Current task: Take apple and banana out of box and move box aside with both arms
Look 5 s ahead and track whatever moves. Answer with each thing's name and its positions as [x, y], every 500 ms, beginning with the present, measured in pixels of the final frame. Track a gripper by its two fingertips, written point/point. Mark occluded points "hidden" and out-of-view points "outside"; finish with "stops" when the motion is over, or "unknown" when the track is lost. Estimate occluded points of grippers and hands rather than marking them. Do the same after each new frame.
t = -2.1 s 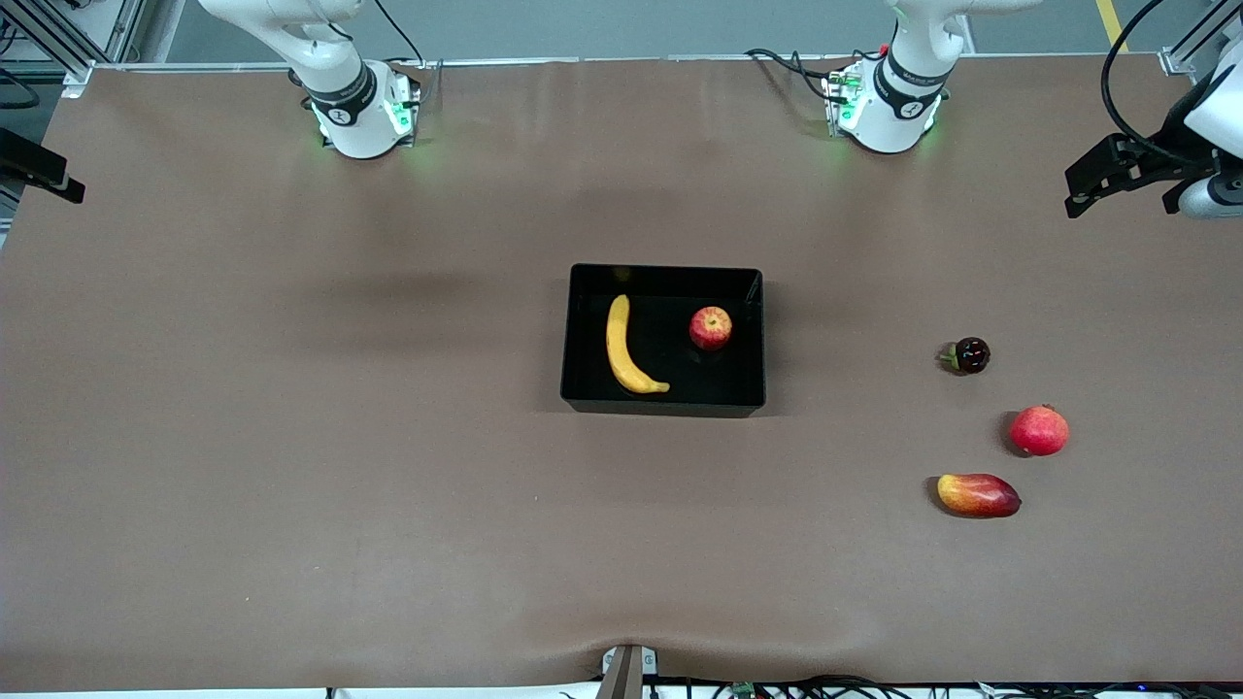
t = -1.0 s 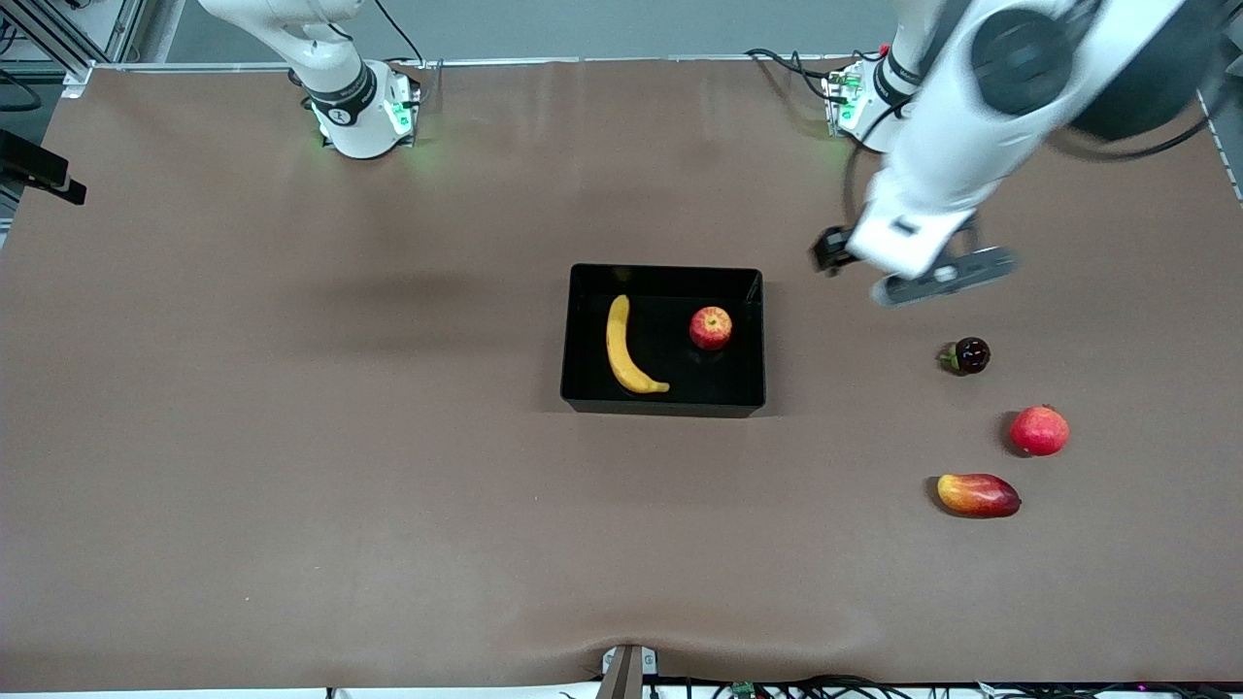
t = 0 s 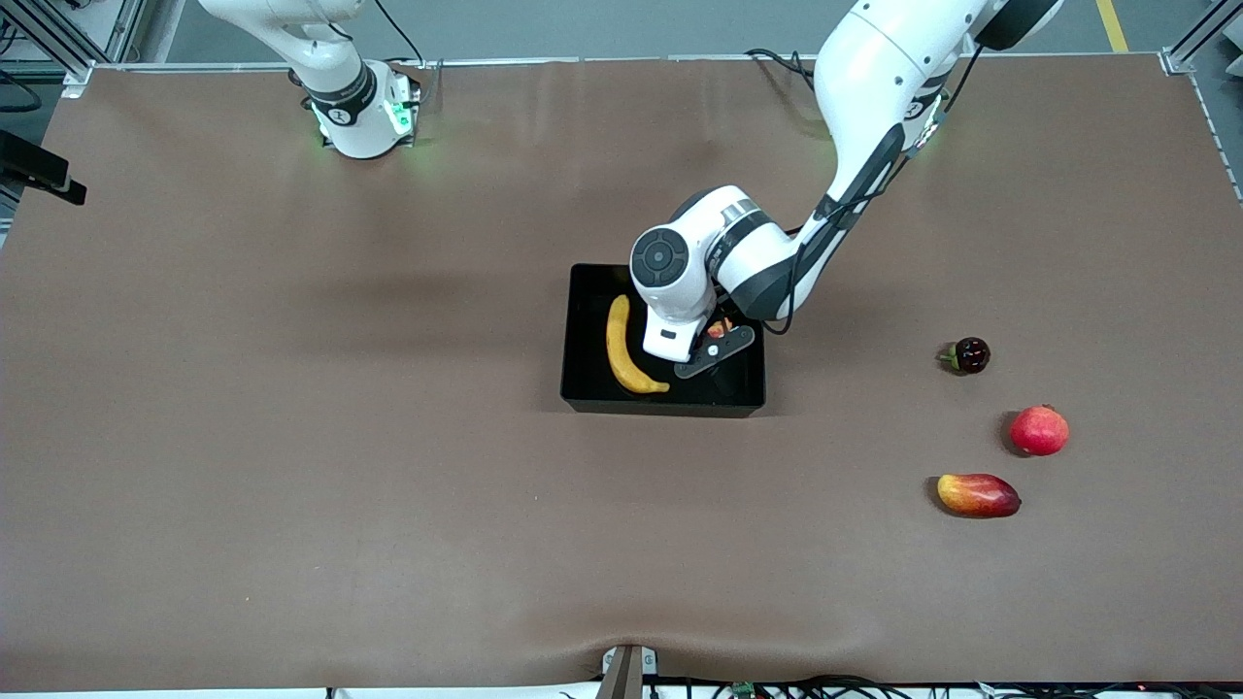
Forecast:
red apple: [711, 328] hidden hidden hidden [905, 386] [974, 406] [976, 415] stops
robot's left gripper: [681, 342]/[726, 317] [688, 336]/[732, 312] [687, 337]/[723, 317] [720, 352]/[762, 325] [891, 385]/[937, 357] [964, 409]/[1006, 388] [955, 419]/[995, 401] [954, 428]/[999, 408] [957, 433]/[1016, 411] [778, 372]/[840, 357] [626, 346]/[680, 333]

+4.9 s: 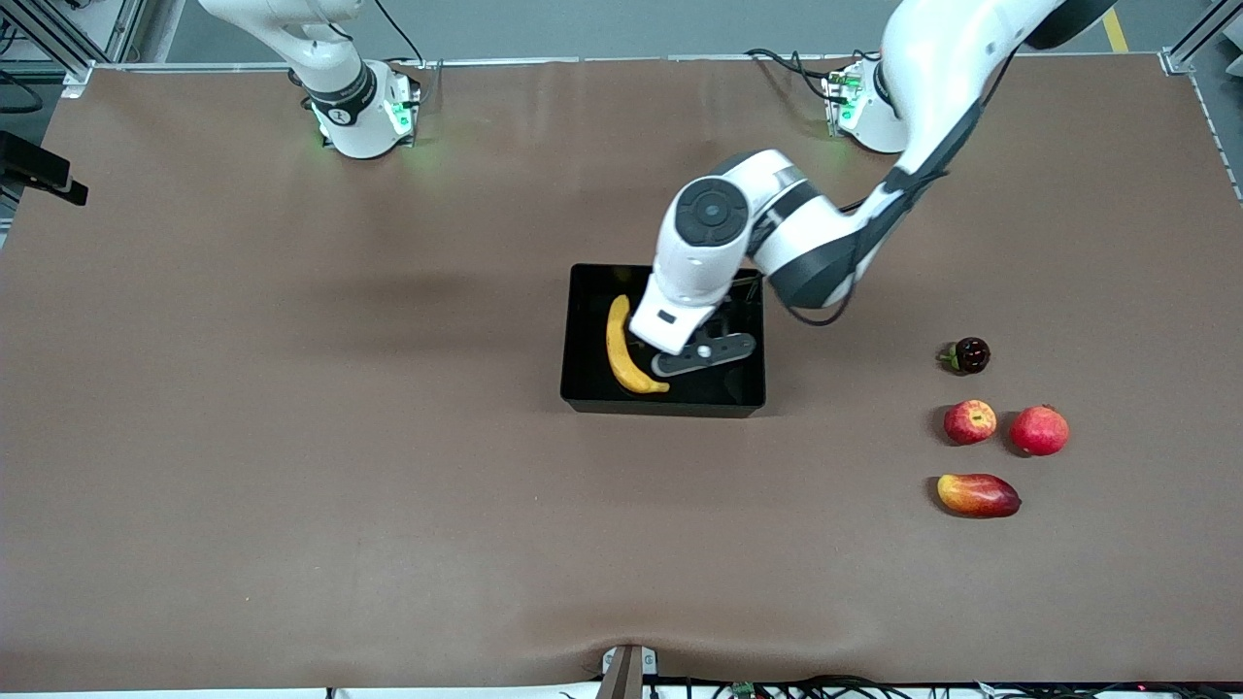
yellow banana: [629, 348] [629, 348] [624, 353] [625, 360] [698, 368] [788, 379] [886, 393] [897, 412] [900, 420] stops
black box: [664, 340] [664, 340] [664, 340] [664, 343] [664, 344] [664, 344] [664, 344] [664, 344] [663, 345] [648, 349] [590, 353]
robot's left gripper: [643, 343]/[698, 329] [598, 360]/[647, 347] [602, 367]/[628, 360] [603, 375]/[624, 369] [634, 364]/[657, 356] [790, 403]/[817, 397] [876, 417]/[901, 413] [875, 422]/[897, 423] [880, 425]/[902, 427] [898, 451]/[949, 453] [986, 383]/[1067, 374]
robot's right gripper: [1, 196]/[83, 197] [1, 196]/[82, 197] [1, 196]/[82, 197] [34, 222]/[111, 222] [147, 257]/[212, 246] [280, 279]/[338, 269] [441, 302]/[499, 300] [527, 323]/[580, 324] [539, 349]/[570, 350] [560, 350]/[563, 351] [487, 353]/[491, 354]

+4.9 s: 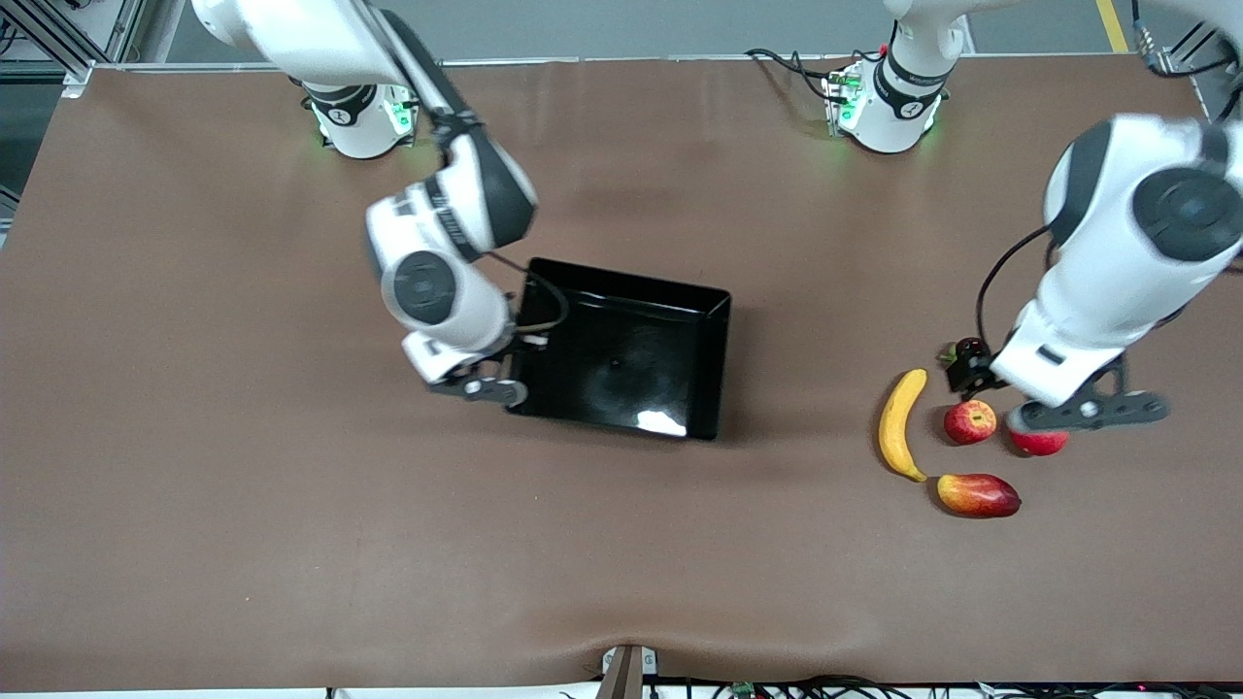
black box: [618, 349] [466, 367] [348, 364] [283, 362] stops
robot's left gripper: [969, 394]/[1046, 387] [1034, 319]/[1121, 305] [1068, 250]/[1160, 236] [1067, 224]/[1159, 207] [1092, 218]/[1180, 198] [1107, 225]/[1195, 204] [1118, 230]/[1204, 209] [1119, 235]/[1206, 216] [1122, 235]/[1209, 216] [1122, 237]/[1209, 218] [1109, 240]/[1197, 222]
robot's right gripper: [513, 348]/[516, 348] [357, 365]/[360, 366] [204, 373]/[207, 373] [189, 369]/[192, 369] [179, 361]/[193, 361] [126, 359]/[175, 353] [52, 374]/[122, 355] [22, 301]/[103, 280] [30, 201]/[114, 190] stops

